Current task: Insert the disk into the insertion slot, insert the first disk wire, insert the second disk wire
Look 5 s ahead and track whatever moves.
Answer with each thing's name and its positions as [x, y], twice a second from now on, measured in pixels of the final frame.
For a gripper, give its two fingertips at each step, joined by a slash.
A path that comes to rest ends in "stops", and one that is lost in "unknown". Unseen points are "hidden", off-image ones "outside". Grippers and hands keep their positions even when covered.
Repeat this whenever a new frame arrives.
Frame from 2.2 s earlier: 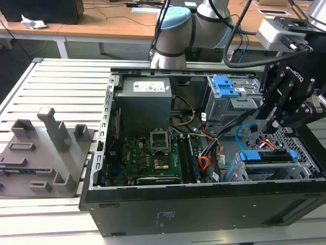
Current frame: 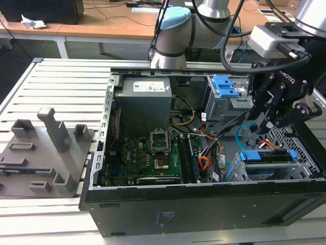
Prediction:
gripper: [252, 119]/[261, 132] [251, 121]/[261, 133] [250, 123]/[259, 135] [249, 124]/[258, 136] [249, 125]/[258, 137] [252, 130]/[254, 133] [253, 130]/[255, 133] stops

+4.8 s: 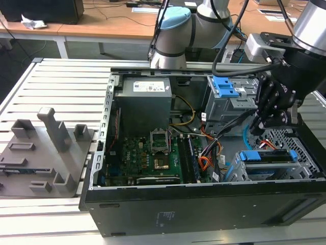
gripper: [255, 129]/[256, 132] [255, 129]/[256, 131] [256, 131]/[257, 134] [260, 139]/[261, 142] [262, 144]/[263, 146] [262, 144]/[263, 147] [262, 144]/[263, 147] [265, 144]/[266, 147] stops

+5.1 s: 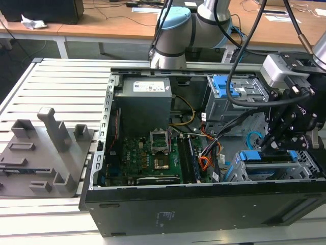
gripper: [266, 146]/[267, 149] [267, 147]/[269, 149] [268, 146]/[270, 149] [269, 147]/[270, 149] [269, 148]/[270, 150] [268, 149]/[270, 152] [268, 150]/[269, 152] [267, 148]/[270, 154] [271, 143]/[274, 149] [273, 141]/[276, 147] [274, 139]/[277, 145]

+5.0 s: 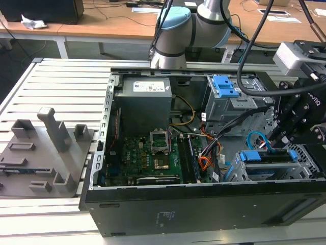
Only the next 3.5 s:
gripper: [274, 139]/[277, 145] [277, 135]/[280, 141] [278, 136]/[280, 139] [279, 137]/[279, 137] [279, 137]/[279, 137] [279, 137]/[279, 137] [269, 137]/[269, 137] [260, 137]/[261, 138]

